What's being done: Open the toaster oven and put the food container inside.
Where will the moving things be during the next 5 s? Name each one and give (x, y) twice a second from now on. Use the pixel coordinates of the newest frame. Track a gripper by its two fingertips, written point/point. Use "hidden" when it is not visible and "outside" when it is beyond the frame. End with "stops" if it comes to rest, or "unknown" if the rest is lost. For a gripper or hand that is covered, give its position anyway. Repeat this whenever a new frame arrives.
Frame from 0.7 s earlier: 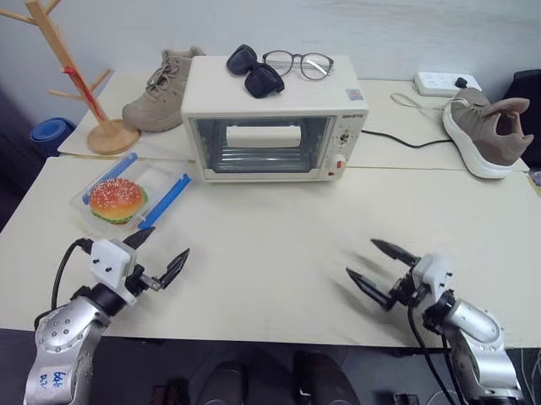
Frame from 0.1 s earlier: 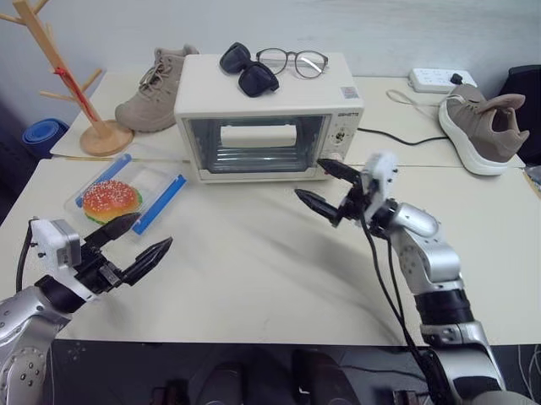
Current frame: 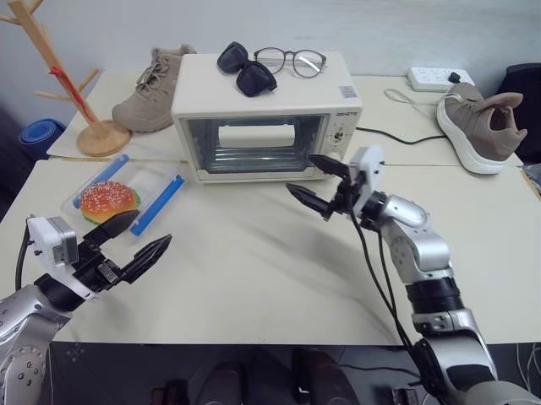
glass toaster oven door: (254, 148) (253, 167) (252, 186) (257, 198) (258, 209) (266, 209) (260, 210) (254, 211) stops
clear food container with blue clips and burger: (123, 199) (121, 200) (119, 200) (121, 198) (125, 198) (139, 193) (131, 197) (124, 201) (106, 210) (170, 202) (249, 190)
left gripper: (139, 211)/(172, 235) (129, 181)/(153, 198) (135, 163)/(150, 172) (196, 190)/(199, 194) (169, 237)/(180, 237) (4, 311)/(46, 295) (57, 266)/(79, 261) (111, 222)/(112, 226) (66, 227)/(66, 232) (121, 214)/(122, 218) (197, 188)/(199, 192)
right gripper: (309, 157)/(286, 185) (292, 178)/(274, 212) (284, 200)/(270, 238) (317, 218)/(302, 255) (362, 212)/(342, 247) (336, 192)/(322, 237) (330, 199)/(317, 244) (325, 207)/(311, 251) (325, 203)/(310, 247) (338, 214)/(322, 254) (348, 227)/(331, 266)

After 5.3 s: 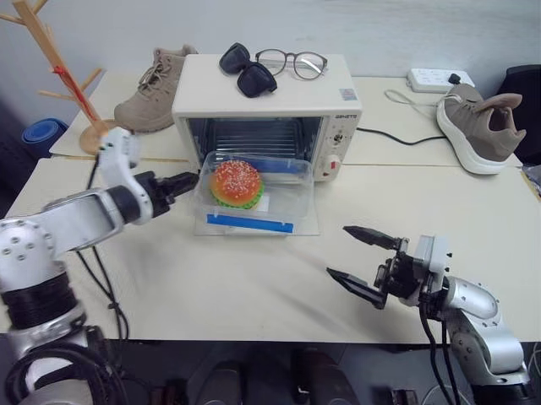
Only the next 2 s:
clear food container with blue clips and burger: (254, 192) (263, 191) (255, 153) (252, 146) (247, 145)
left gripper: (194, 173)/(200, 178) (220, 241)/(221, 245) (223, 187)/(225, 190) (193, 206)/(203, 219) (172, 228)/(184, 264)
right gripper: (342, 228)/(326, 268) (294, 239)/(293, 241) (279, 185)/(278, 187) (301, 185)/(300, 188) (302, 215)/(302, 219)

